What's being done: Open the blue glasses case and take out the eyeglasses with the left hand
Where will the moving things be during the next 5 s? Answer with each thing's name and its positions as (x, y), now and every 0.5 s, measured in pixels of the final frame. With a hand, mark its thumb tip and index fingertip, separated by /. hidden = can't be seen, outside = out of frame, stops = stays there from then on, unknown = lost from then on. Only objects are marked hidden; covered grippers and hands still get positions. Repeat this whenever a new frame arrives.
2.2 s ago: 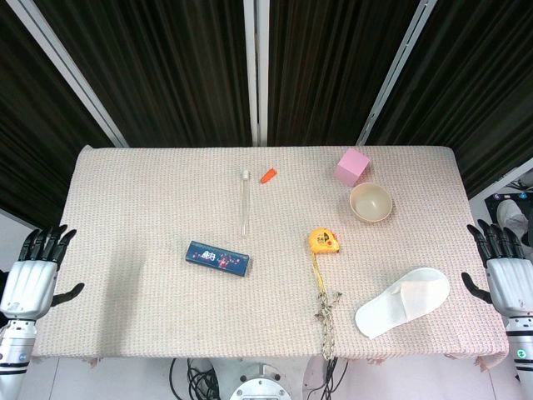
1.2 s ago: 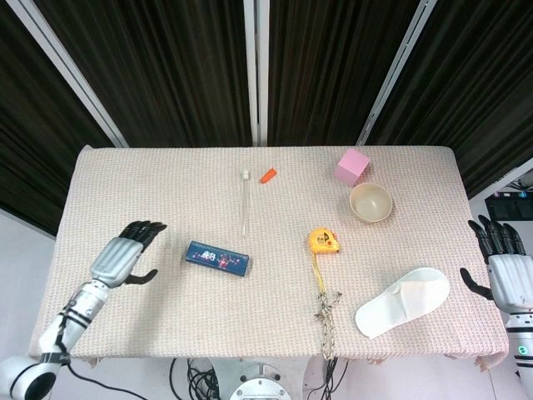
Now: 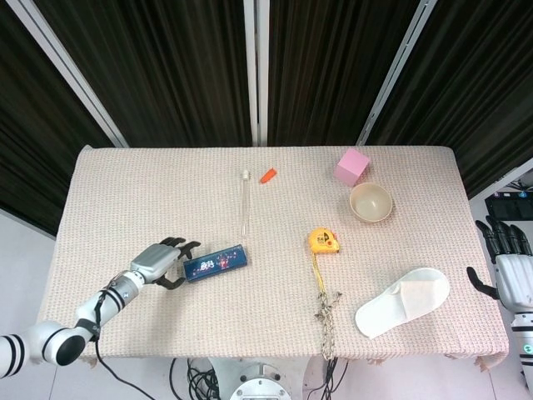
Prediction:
blue glasses case: (215, 263) (215, 263) (215, 263) (215, 263) (215, 263) (215, 263) (215, 262) (216, 262) (213, 257) stops
left robot hand: (183, 279)/(199, 244) (191, 282)/(204, 237) (199, 282)/(211, 237) (204, 280)/(214, 238) (203, 279)/(213, 238) (201, 279)/(212, 237) (202, 277)/(210, 236) (204, 273)/(209, 235) (200, 269)/(203, 231) (192, 249)/(190, 213) (197, 241)/(199, 197)

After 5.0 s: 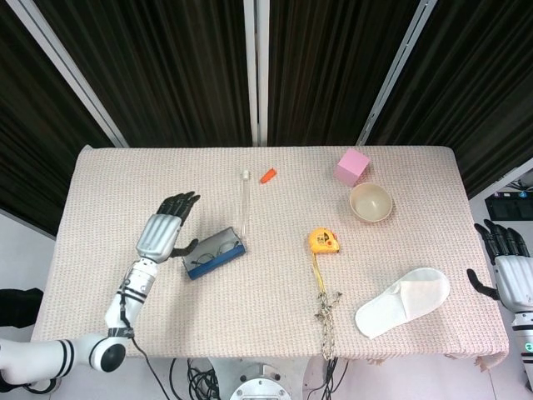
blue glasses case: (213, 252) (213, 252) (212, 252) (210, 250) (205, 243) (191, 239) (188, 238) (185, 239) (179, 246) (171, 256) (171, 268)
thin-framed eyeglasses: (216, 255) (216, 255) (216, 255) hidden hidden hidden (201, 238) (197, 238) (186, 238) (175, 244) (164, 259)
left robot hand: (197, 241)/(199, 197) (210, 285)/(231, 248) (225, 290)/(250, 258) (227, 282)/(252, 252) (224, 272)/(246, 241) (217, 254)/(232, 220) (217, 241)/(226, 207) (209, 236)/(219, 206) (192, 233)/(201, 203) (173, 238)/(181, 208) (159, 250)/(163, 225)

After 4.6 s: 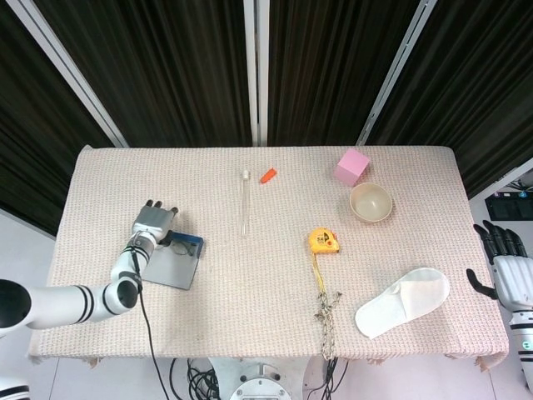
blue glasses case: (170, 258) (171, 271) (172, 274) (172, 274) (172, 274) (172, 274) (172, 274) (173, 274) (176, 270) (180, 264) (180, 260)
thin-framed eyeglasses: (172, 246) (162, 262) (164, 267) (164, 267) (164, 267) (164, 267) (164, 267) (164, 266) (166, 263) (169, 257) (175, 256)
left robot hand: (169, 239)/(177, 210) (157, 253)/(159, 228) (159, 261)/(162, 230) (157, 262)/(153, 232) (155, 265)/(151, 236) (154, 268)/(150, 240) (157, 268)/(152, 247) (158, 266)/(152, 251) (159, 264)/(153, 252) (163, 259)/(157, 246) (168, 250)/(161, 229)

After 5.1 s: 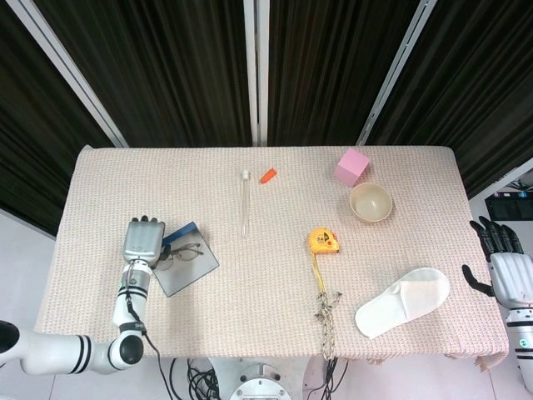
blue glasses case: (180, 259) (177, 254) (168, 252) stops
thin-framed eyeglasses: (177, 257) (180, 267) (166, 268) (164, 268) (164, 268) (164, 268) (164, 270) (168, 272) (178, 289) (186, 304) (196, 294)
left robot hand: (169, 248)/(162, 224) (166, 241)/(164, 218) (161, 242)/(164, 204) (162, 254)/(167, 224) (160, 269)/(166, 243) (161, 274)/(167, 251) (164, 275)/(169, 254) (168, 276)/(169, 248) (179, 290)/(181, 262) (187, 304)/(190, 276) (186, 309)/(205, 270)

